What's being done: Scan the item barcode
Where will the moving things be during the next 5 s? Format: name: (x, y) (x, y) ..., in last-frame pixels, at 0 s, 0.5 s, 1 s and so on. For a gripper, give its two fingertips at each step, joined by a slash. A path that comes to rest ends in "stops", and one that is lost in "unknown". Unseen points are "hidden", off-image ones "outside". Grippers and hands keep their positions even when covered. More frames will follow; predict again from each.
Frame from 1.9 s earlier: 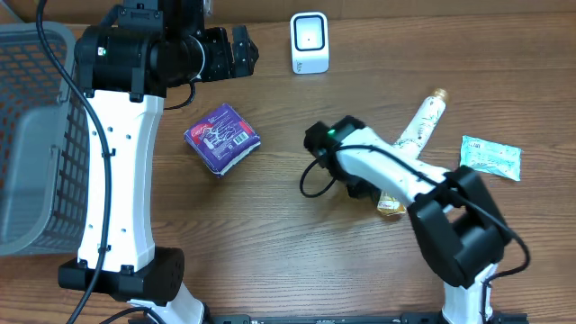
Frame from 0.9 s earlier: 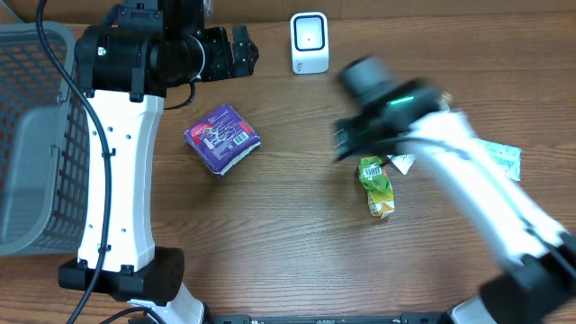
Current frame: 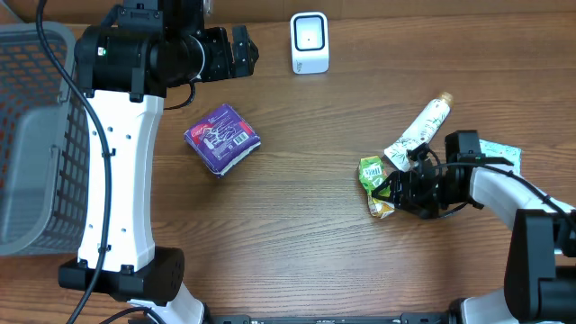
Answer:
green and yellow pouch: (376, 186) (369, 186) (375, 166) (363, 127) (349, 51) (337, 27) (326, 17) (320, 7) (319, 14) (318, 17) (342, 51)
robot's right gripper: (373, 201)/(394, 208) (368, 205)/(375, 207) (379, 203)/(382, 204) (371, 149)/(375, 148) (371, 71)/(374, 70) (348, 32)/(348, 31) (341, 1)/outside (337, 11)/(337, 10) (336, 21)/(336, 20) (331, 31)/(331, 30) (371, 30)/(373, 29)

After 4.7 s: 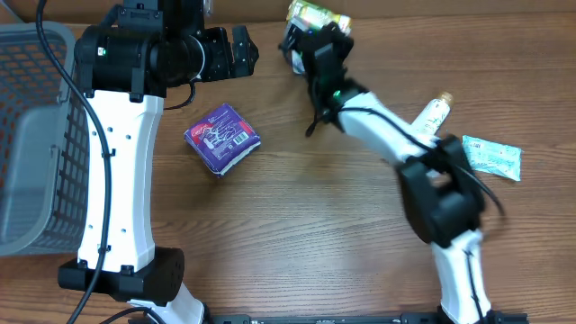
green and yellow pouch: (319, 18) (357, 73) (396, 121) (424, 142) (436, 147) stops
purple pack: (222, 139) (222, 139) (222, 139) (222, 139) (222, 139) (222, 139) (220, 140) (217, 141) (226, 147) (256, 153) (277, 156)
white tube with gold cap: (419, 133) (419, 133) (429, 139) (449, 145) (459, 147) stops
robot's right gripper: (337, 28)/(337, 27) (406, 65)/(407, 65) (393, 139)/(394, 139) (424, 157)/(450, 167) (340, 91)/(373, 99) (248, 121)/(271, 114) (244, 141)/(252, 139) (249, 148)/(259, 147) (254, 160)/(254, 160) (342, 147)/(344, 147) (271, 103)/(295, 101)

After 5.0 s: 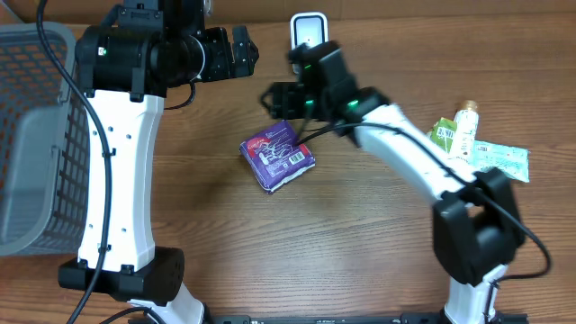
purple pack: (277, 156) (293, 159) (314, 161) (347, 144) (352, 136) (352, 136) (348, 135) (336, 145) (326, 158) stops
robot's right gripper: (264, 103)/(288, 99) (226, 135)/(250, 131) (269, 178)/(291, 177) (339, 138)/(372, 136) (394, 108)/(426, 124) (356, 154)/(375, 174) (350, 157)/(360, 166) (345, 169)/(345, 170) (348, 157)/(379, 155) (332, 165)/(359, 167) (329, 172)/(338, 172)

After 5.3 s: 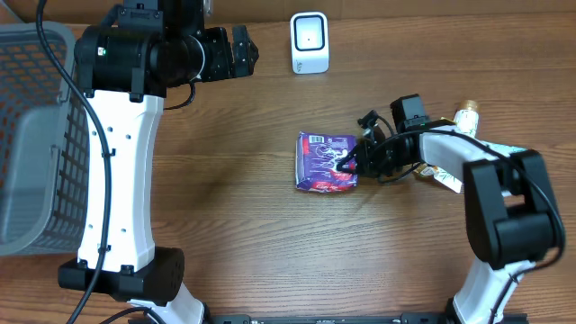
purple pack: (327, 162) (344, 111) (354, 57) (351, 21) (337, 1) (331, 3) (335, 5) (336, 5) (331, 19) (337, 54) (402, 125)
robot's right gripper: (340, 172)/(343, 173) (368, 117)/(370, 116) (369, 95)/(371, 94) outside (346, 3)/(346, 2) (339, 6)/(339, 5) (342, 10)/(342, 9) (343, 9)/(343, 8) (339, 16)/(339, 15) (359, 70)/(360, 69) (420, 140)/(421, 140)

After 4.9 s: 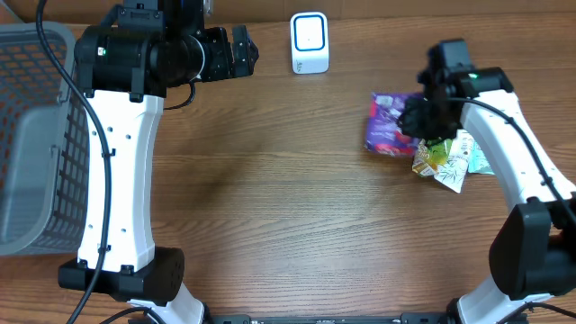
purple pack: (396, 124) (443, 128) (452, 131) stops
robot's left gripper: (201, 65)/(253, 53) (202, 65)/(253, 53) (201, 65)/(253, 53) (201, 65)/(253, 53) (201, 65)/(253, 53) (201, 64)/(253, 52) (202, 65)/(253, 53) (202, 65)/(253, 53) (202, 65)/(253, 53) (201, 66)/(252, 54) (193, 53)/(245, 48)
robot's right gripper: (412, 135)/(413, 135) (460, 142)/(464, 144) (470, 137)/(505, 155) (441, 97)/(494, 102) (446, 140)/(503, 143) (430, 105)/(490, 95) (422, 167)/(475, 157) (412, 188)/(460, 180) stops

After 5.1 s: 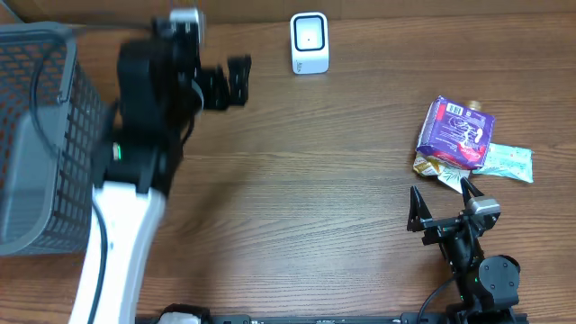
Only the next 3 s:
robot's left gripper: (190, 60)/(243, 61) (171, 134)/(224, 155) (176, 179)/(226, 192) (178, 184)/(226, 197) stops

